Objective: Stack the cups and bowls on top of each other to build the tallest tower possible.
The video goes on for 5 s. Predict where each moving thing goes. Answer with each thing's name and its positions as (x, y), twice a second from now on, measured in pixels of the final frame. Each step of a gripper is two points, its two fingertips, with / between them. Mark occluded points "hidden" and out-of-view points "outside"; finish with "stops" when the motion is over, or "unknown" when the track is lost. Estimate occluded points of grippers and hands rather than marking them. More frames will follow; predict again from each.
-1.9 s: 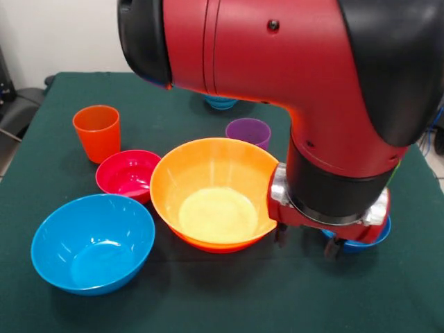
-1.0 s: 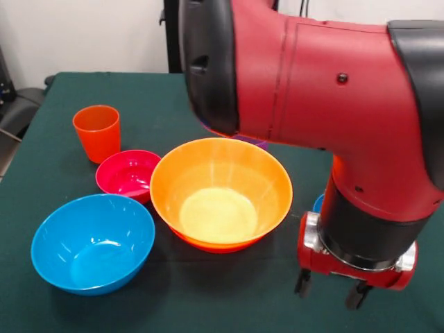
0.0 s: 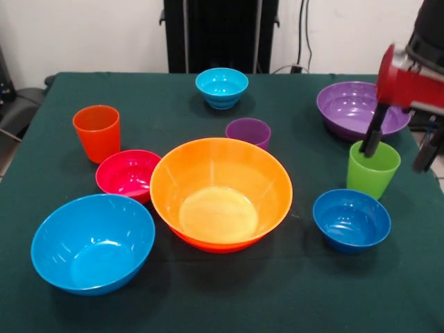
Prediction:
gripper: (412, 171)/(373, 159) (405, 180)/(361, 169) (324, 198)/(287, 187) (311, 185)/(278, 178) (321, 177)/(289, 173) (328, 171)/(298, 169) (338, 160)/(308, 159) (346, 146)/(316, 145) (342, 110)/(312, 109) (351, 91)/(321, 91) (366, 89)/(335, 90)

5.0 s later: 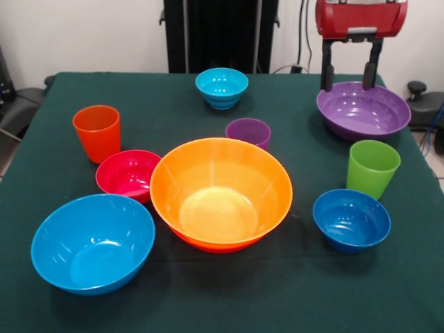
gripper: (366, 89)/(335, 90) (373, 87)/(343, 89) (370, 85)/(340, 86) (372, 76)/(342, 78) (370, 58)/(339, 60) (365, 59)/(334, 60) (352, 58)/(321, 58) (349, 59)/(317, 59) (371, 91)/(342, 92) (382, 114)/(355, 115) (382, 132)/(355, 132)

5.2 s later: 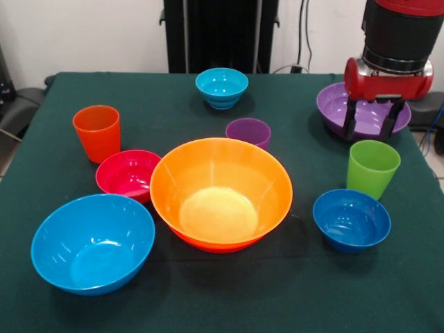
gripper: (382, 139)/(354, 139) (386, 154)/(360, 154) (396, 156)/(371, 156) (395, 155)/(370, 155) (385, 161)/(361, 161) (390, 164)/(366, 164) (390, 164)/(366, 164) (391, 164)/(367, 163) (404, 157)/(380, 157) (418, 143)/(392, 142) (419, 140)/(392, 139)

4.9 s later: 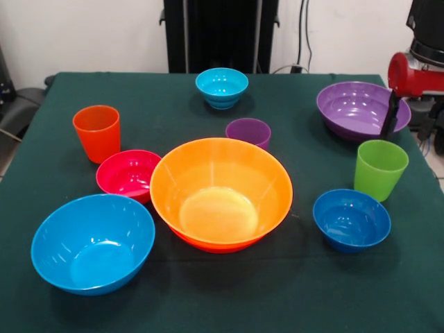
gripper: (419, 140)/(392, 139) (404, 152)/(379, 151) (395, 157)/(371, 156) (396, 160)/(372, 158) (403, 160)/(379, 158) (412, 158)/(386, 157) (420, 153)/(394, 152) (434, 147)/(407, 147) (428, 150)/(401, 149) (415, 157)/(390, 156) (401, 168)/(376, 166)

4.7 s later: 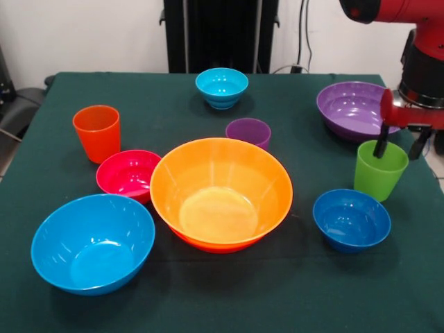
green plastic cup: (380, 171) (379, 171) (377, 171) (373, 147) (342, 89) (265, 77) (220, 124) (216, 174) (194, 200) (172, 210) (172, 208)
gripper: (406, 161)/(381, 160) (401, 173)/(376, 171) (399, 178)/(387, 178) (397, 153)/(397, 153) (362, 83)/(362, 83) (275, 87)/(275, 87) (241, 145)/(241, 145) (246, 189)/(246, 189) (220, 212)/(220, 212) (200, 221)/(200, 221) (203, 215)/(203, 215)

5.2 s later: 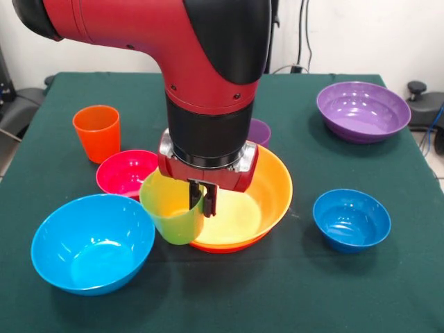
green plastic cup: (173, 206) (178, 201) (194, 187) (205, 172) (210, 179) (213, 184) (216, 186) (220, 190) stops
gripper: (204, 215)/(204, 215) (208, 212)/(208, 212) (223, 196)/(223, 196) (233, 180)/(233, 180) (237, 188)/(237, 188) (239, 191)/(239, 191) (242, 193)/(233, 191) (252, 191)/(225, 188) (256, 179)/(228, 175) (271, 179)/(241, 175) (329, 204)/(299, 202)

